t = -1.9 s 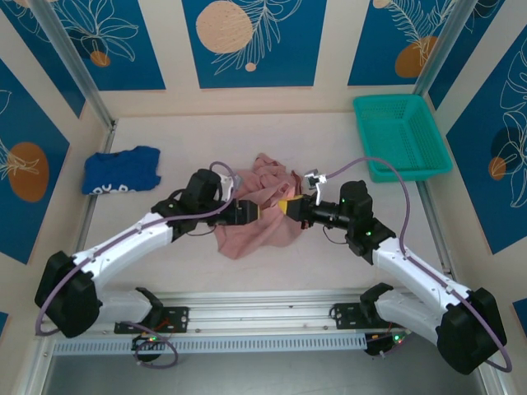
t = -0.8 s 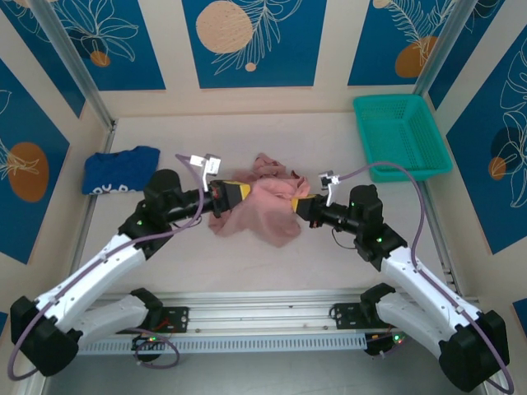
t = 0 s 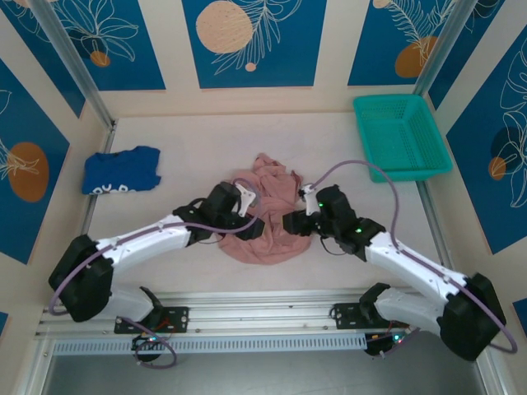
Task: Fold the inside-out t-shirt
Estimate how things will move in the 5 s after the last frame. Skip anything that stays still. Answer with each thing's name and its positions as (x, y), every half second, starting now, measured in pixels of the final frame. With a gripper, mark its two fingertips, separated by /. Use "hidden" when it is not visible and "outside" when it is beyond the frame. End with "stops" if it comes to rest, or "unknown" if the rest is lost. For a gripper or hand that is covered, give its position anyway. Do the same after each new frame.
robot's left gripper: (253, 222)/(262, 226) (261, 229)/(274, 231) (269, 211)/(269, 211) (259, 202)/(259, 202) (257, 203)/(257, 203) (256, 202)/(256, 202) (241, 201)/(242, 201) (232, 198)/(245, 207) (266, 203)/(269, 206) (266, 209)/(266, 209) (263, 203)/(263, 203)
robot's right gripper: (284, 218)/(294, 215) (295, 215)/(295, 214) (311, 201)/(312, 201) (300, 206)/(309, 203) (293, 213)/(305, 205) (289, 204)/(295, 201) (290, 186)/(291, 186) (286, 185)/(286, 185) (286, 186)/(287, 186) (298, 185)/(300, 185) (295, 205)/(301, 201)

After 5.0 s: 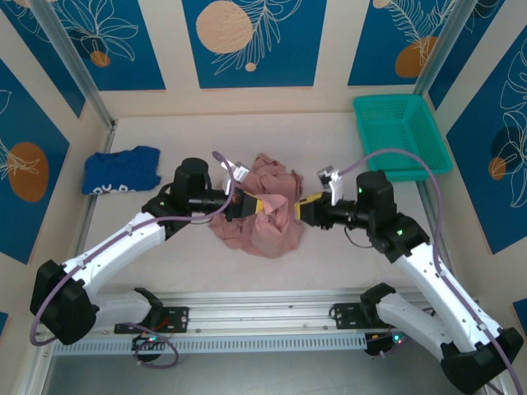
robot's left gripper: (263, 203)/(263, 203) (263, 203)/(263, 203) (263, 202)/(263, 203) (256, 198)/(257, 199) (237, 197)/(247, 203) (254, 208)/(262, 218) (255, 211)/(255, 211) (250, 218)/(250, 218) (250, 219)/(250, 219) (251, 224)/(251, 224) (246, 230)/(250, 234)
robot's right gripper: (295, 206)/(300, 202) (270, 216)/(274, 211) (269, 210)/(269, 210) (277, 208)/(277, 208) (269, 201)/(269, 200) (265, 201)/(265, 201) (278, 199)/(283, 197) (276, 208)/(283, 205) (268, 207)/(269, 207) (291, 198)/(292, 198) (287, 196)/(288, 196)

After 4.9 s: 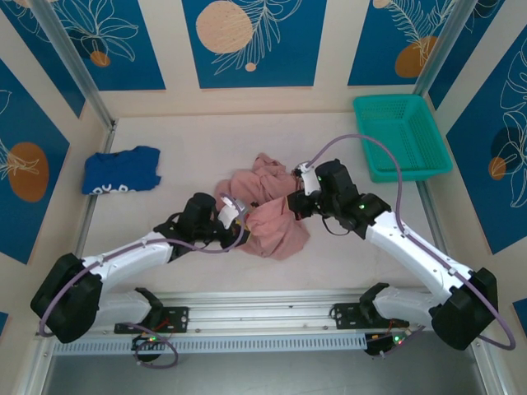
robot's left gripper: (249, 229)/(251, 232) (239, 225)/(250, 234) (248, 211)/(257, 213) (237, 212)/(248, 213) (236, 215)/(251, 226) (238, 220)/(254, 237) (244, 214)/(257, 229) (252, 214)/(258, 221) (259, 219)/(259, 219) (249, 210)/(249, 210) (204, 185)/(204, 185)
robot's right gripper: (289, 198)/(289, 198) (287, 195)/(287, 195) (287, 195)/(288, 195) (292, 195)/(293, 194) (290, 193)/(291, 193) (291, 192)/(291, 192) (291, 192)/(291, 192) (291, 192)/(291, 192) (293, 190)/(294, 189) (294, 188)/(295, 188) (280, 191)/(293, 188)

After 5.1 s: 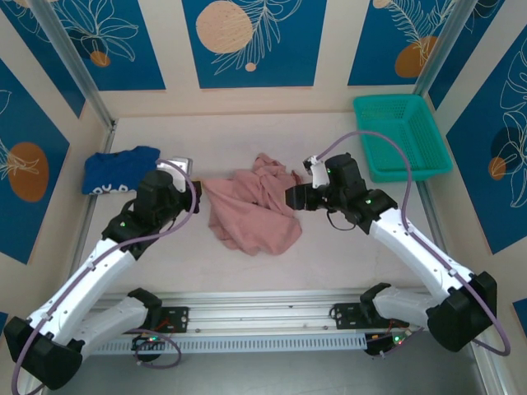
pink t-shirt: (255, 207) (251, 206) (249, 205) (245, 181) (248, 191) (250, 197) (248, 186) (246, 187) (245, 199) stops
robot's left gripper: (198, 182)/(198, 182) (188, 176)/(188, 176) (183, 174)/(183, 174) (130, 119)/(131, 119) (168, 178)/(168, 178) (172, 190)/(172, 190) (167, 187)/(168, 187) (124, 133)/(124, 133) (162, 195)/(162, 195) stops
robot's right gripper: (286, 194)/(299, 192) (289, 208)/(303, 208) (290, 188)/(291, 188) (336, 122)/(336, 122) (313, 223)/(321, 225) (291, 187)/(305, 186) (301, 185)/(302, 185) (339, 130)/(339, 130) (317, 212)/(329, 212) (311, 213)/(325, 209) (314, 211)/(325, 208)

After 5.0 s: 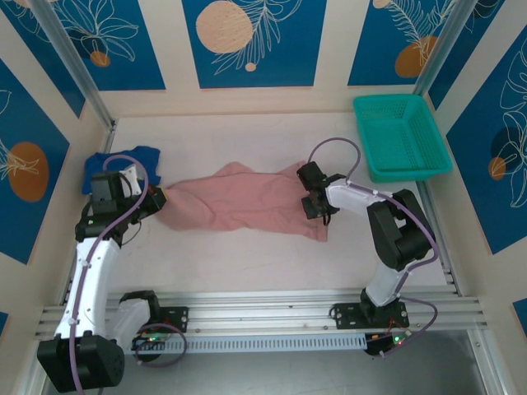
pink t-shirt: (245, 202) (245, 202) (245, 202) (243, 193) (240, 183) (238, 172) (232, 153) (227, 134) (224, 124) (235, 148) (245, 171)
robot's left gripper: (163, 195)/(163, 195) (163, 195)/(163, 195) (163, 195)/(163, 195) (163, 195)/(163, 195) (157, 182)/(157, 182) (112, 112)/(112, 112) (24, 78)/(24, 78) (104, 67)/(104, 67) (40, 71)/(40, 71) (32, 49)/(32, 49) (156, 69)/(162, 67)
robot's right gripper: (313, 211)/(325, 208) (320, 213)/(328, 211) (324, 213)/(332, 211) (327, 214)/(328, 214) (328, 169)/(329, 169) (353, 117)/(354, 117) (397, 108)/(398, 108) (364, 100)/(365, 100) (396, 108)/(397, 107) (418, 105)/(419, 105) (349, 90)/(354, 91)

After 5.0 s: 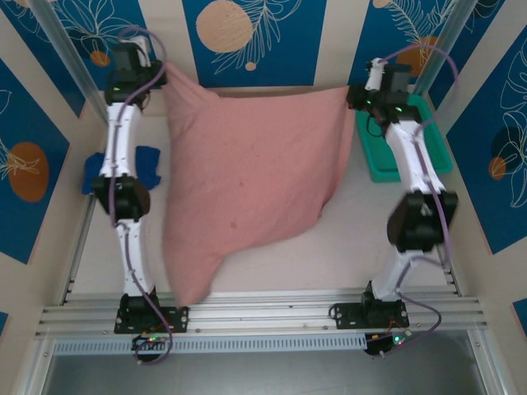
pink t-shirt: (245, 171) (239, 182) (235, 191) stops
robot's left gripper: (156, 68)/(160, 67) (170, 126)/(189, 120) (268, 209)/(283, 222) (297, 219)/(300, 223) (299, 214)/(299, 214) (300, 214)/(300, 214) (299, 211)/(299, 211) (299, 213)/(299, 213) (298, 215)/(298, 215) (302, 209)/(302, 209) (299, 209)/(304, 211)
robot's right gripper: (350, 90)/(354, 91) (321, 150)/(331, 152) (318, 210)/(327, 214) (327, 197)/(327, 198) (328, 169)/(333, 171) (311, 215)/(321, 216) (310, 215)/(319, 217) (315, 206)/(318, 207) (330, 200)/(330, 201) (340, 203)/(340, 203) (338, 206)/(338, 207)

